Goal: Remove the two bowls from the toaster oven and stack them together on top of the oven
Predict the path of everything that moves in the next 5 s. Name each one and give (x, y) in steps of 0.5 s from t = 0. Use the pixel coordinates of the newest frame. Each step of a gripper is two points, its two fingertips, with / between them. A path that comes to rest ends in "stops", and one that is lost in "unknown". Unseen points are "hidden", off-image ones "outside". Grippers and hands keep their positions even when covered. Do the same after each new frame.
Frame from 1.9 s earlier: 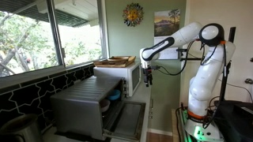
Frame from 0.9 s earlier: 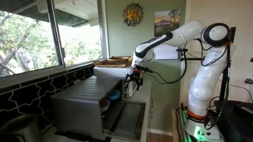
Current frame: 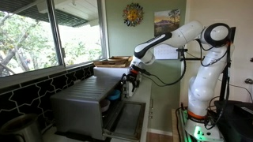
blue bowl: (113, 95) (113, 95) (113, 95) (114, 94) (115, 94) (115, 93) (118, 90) (126, 88) (129, 84) (117, 79) (109, 79)
gripper: (132, 92)/(122, 88) (129, 96)/(120, 91) (128, 99)/(119, 94) (123, 100)/(118, 97) (123, 97)/(119, 95) (122, 95)/(120, 94) (122, 93)/(122, 92) (134, 91)/(134, 91) (136, 83)/(136, 83) (126, 79)/(125, 79) (117, 80)/(116, 80)

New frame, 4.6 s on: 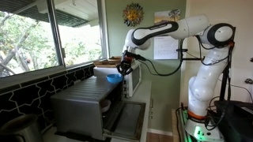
blue bowl: (114, 78) (108, 79) stops
gripper: (123, 80)/(122, 79) (117, 80)/(115, 80) (121, 76)/(113, 73) (129, 80)/(120, 76) (129, 83)/(120, 78) (123, 91)/(115, 87) (120, 96)/(114, 95) (116, 98)/(110, 98) (115, 99)/(108, 100) stops

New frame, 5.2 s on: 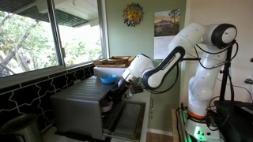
light purple bowl: (104, 105) (105, 105) (105, 105) (104, 105) (103, 105) (104, 105) (110, 101) (124, 97) (123, 85) (113, 75) (107, 73)
gripper: (114, 100)/(109, 101) (110, 99)/(110, 99) (111, 100)/(110, 100) (112, 101)/(107, 102) (108, 100)/(108, 100) (109, 99)/(108, 99) (117, 96)/(117, 96) (129, 91)/(129, 91) (127, 80)/(127, 80) (119, 70)/(118, 70) (114, 71)/(114, 71)

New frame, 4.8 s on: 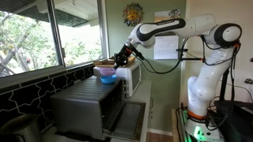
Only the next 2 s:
light purple bowl: (108, 71) (107, 75) (107, 78) stops
gripper: (115, 70)/(115, 69) (114, 73)/(114, 73) (115, 71)/(110, 69) (119, 64)/(110, 59) (130, 58)/(122, 57)

